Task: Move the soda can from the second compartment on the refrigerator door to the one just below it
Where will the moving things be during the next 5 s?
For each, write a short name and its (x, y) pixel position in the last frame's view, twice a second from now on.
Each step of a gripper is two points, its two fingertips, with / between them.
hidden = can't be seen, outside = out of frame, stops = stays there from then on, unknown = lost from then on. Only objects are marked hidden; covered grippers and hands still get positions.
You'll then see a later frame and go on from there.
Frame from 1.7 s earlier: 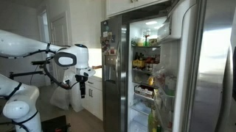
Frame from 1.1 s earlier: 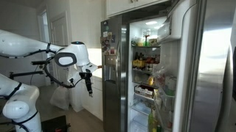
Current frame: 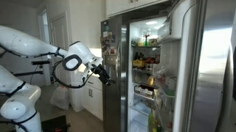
gripper: (110, 85)/(109, 78) (119, 83)/(119, 77) (130, 80)/(129, 74) (141, 77)/(140, 71) (151, 76)/(149, 71) (158, 77)/(156, 72) (164, 79)/(162, 74) (166, 84)/(166, 79) (165, 84)/(165, 79) (167, 84)/(165, 79) (169, 86)/(166, 80)

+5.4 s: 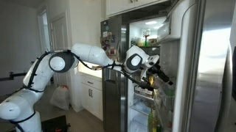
gripper: (172, 84)/(168, 79) (175, 84)/(170, 80) (176, 87)/(171, 83) (177, 87)/(173, 84) (177, 87)/(173, 83) (176, 86)/(171, 81) (172, 87)/(168, 81) (168, 85)/(165, 79) (172, 86)/(170, 81) (176, 86)/(173, 81) (179, 89)/(176, 83)

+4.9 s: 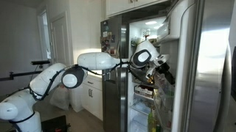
green and white soda can: (169, 88) (169, 88) (169, 88) (169, 88) (169, 88) (169, 89) (169, 87) (170, 83) (171, 79) (171, 73) (170, 70)
gripper: (178, 88)/(175, 83) (179, 90)/(176, 84) (181, 89)/(178, 83) (179, 91)/(177, 84) (179, 90)/(177, 85) (179, 90)/(177, 85) (173, 85)/(171, 81) (173, 80)/(171, 76) (175, 73)/(172, 71) (175, 67)/(172, 65) (175, 64)/(171, 62)

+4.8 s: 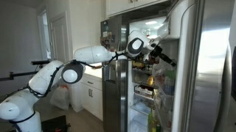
green and white soda can: (170, 70) (169, 69) (162, 70) (153, 71) (139, 73) (124, 80) (118, 85) (118, 87) (123, 83) (125, 81) (125, 81)
gripper: (175, 65)/(172, 63) (173, 65)/(169, 63) (166, 66)/(162, 64) (157, 67)/(153, 64) (144, 69)/(141, 66) (127, 77)/(125, 74) (115, 85)/(114, 81) (118, 86)/(118, 81) (123, 79)/(122, 75) (125, 77)/(124, 74) (125, 78)/(124, 75)

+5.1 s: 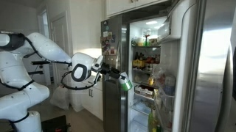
green and white soda can: (125, 81) (125, 84) (126, 86) (131, 88) (136, 85) (141, 80) (145, 75) (148, 63) (147, 67) (146, 71) (143, 80)
gripper: (125, 78)/(124, 75) (125, 78)/(124, 75) (126, 84)/(125, 81) (131, 89)/(129, 86) (136, 81)/(134, 79) (142, 75)/(140, 73) (145, 73)/(143, 70) (149, 58)/(146, 55) (149, 58)/(146, 55) (148, 65)/(144, 62) (145, 76)/(141, 73)

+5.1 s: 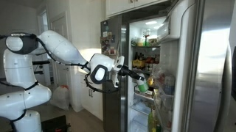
green and white soda can: (142, 83) (141, 86) (140, 90) (140, 96) (141, 99) (143, 103) (151, 103) (157, 103) (160, 104) (162, 109) (161, 110)
gripper: (144, 79)/(140, 76) (143, 82)/(139, 79) (142, 87)/(138, 84) (142, 91)/(138, 88) (143, 95)/(138, 92) (145, 99)/(140, 95) (154, 100)/(148, 96) (160, 100)/(153, 96) (164, 101)/(156, 97) (166, 106)/(158, 101) (166, 106)/(157, 101)

